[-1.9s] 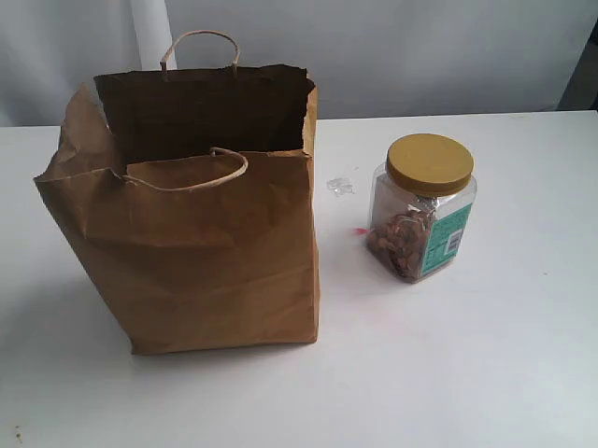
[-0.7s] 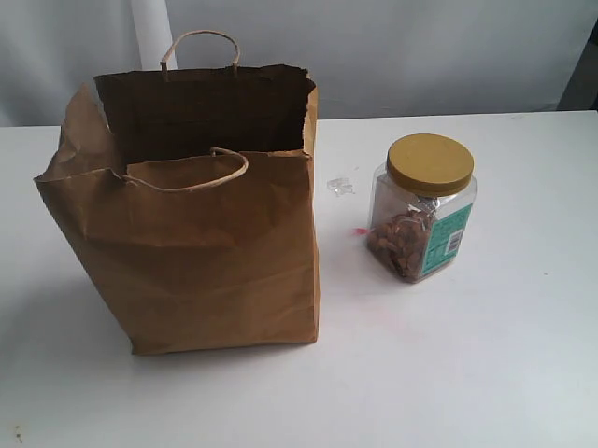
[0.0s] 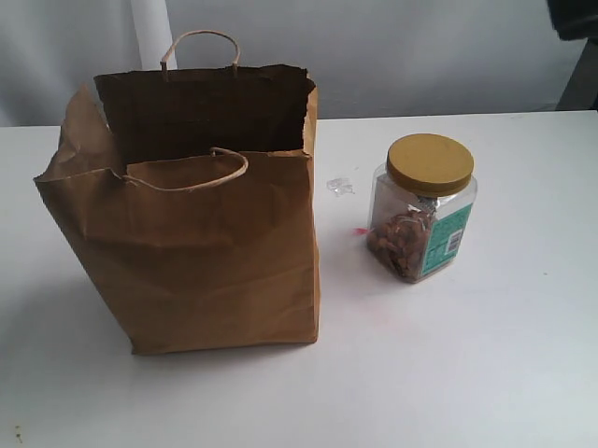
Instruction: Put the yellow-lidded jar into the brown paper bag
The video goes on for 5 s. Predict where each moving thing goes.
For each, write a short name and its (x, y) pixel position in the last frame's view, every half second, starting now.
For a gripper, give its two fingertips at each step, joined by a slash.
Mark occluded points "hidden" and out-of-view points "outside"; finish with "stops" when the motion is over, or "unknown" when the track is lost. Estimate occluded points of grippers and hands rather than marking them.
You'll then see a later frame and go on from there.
yellow-lidded clear jar: (422, 207) (422, 207) (422, 207) (422, 207) (422, 207) (422, 207) (422, 207) (431, 183) (432, 71) (387, 11) (274, 30)
robot's right gripper: (570, 13)/(570, 13) (445, 70)/(445, 70) (443, 110)/(443, 110) (425, 117)/(461, 104) (404, 125)/(482, 97) (388, 157)/(461, 134) (390, 184)/(459, 159) (396, 165)/(463, 142) (405, 52)/(491, 9) outside outside

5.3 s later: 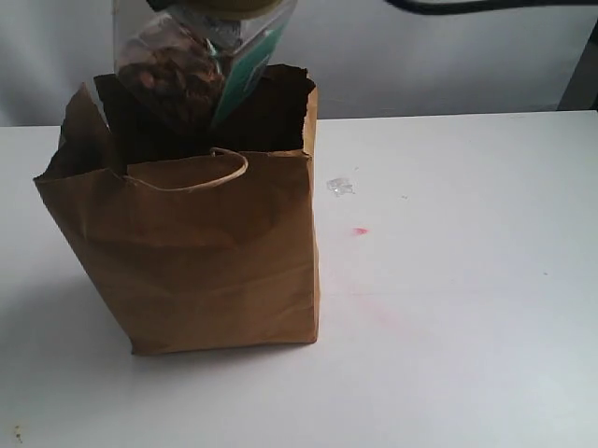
yellow-lidded clear jar: (206, 41) (224, 82) (222, 179) hidden hidden hidden hidden hidden hidden hidden hidden
brown paper bag: (192, 207) (194, 210) (192, 203) (192, 213) (195, 212) (197, 211) (199, 209) (199, 202) (200, 195) stops
robot's right gripper: outside (167, 36)/(283, 10) (180, 147)/(274, 121) (176, 197)/(260, 171) (187, 213)/(267, 189) (186, 215)/(264, 189) (175, 207)/(259, 179) (126, 45)/(240, 35) outside outside (483, 65)/(483, 65)

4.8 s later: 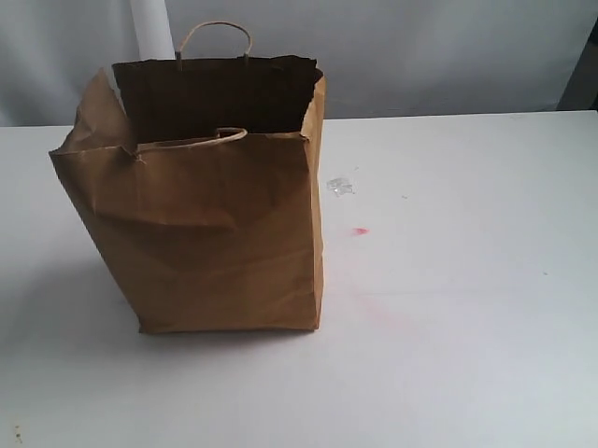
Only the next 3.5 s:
robot's right gripper: outside (564, 214)/(564, 214) (541, 292)/(541, 292) (584, 218)/(584, 218) outside outside outside unknown

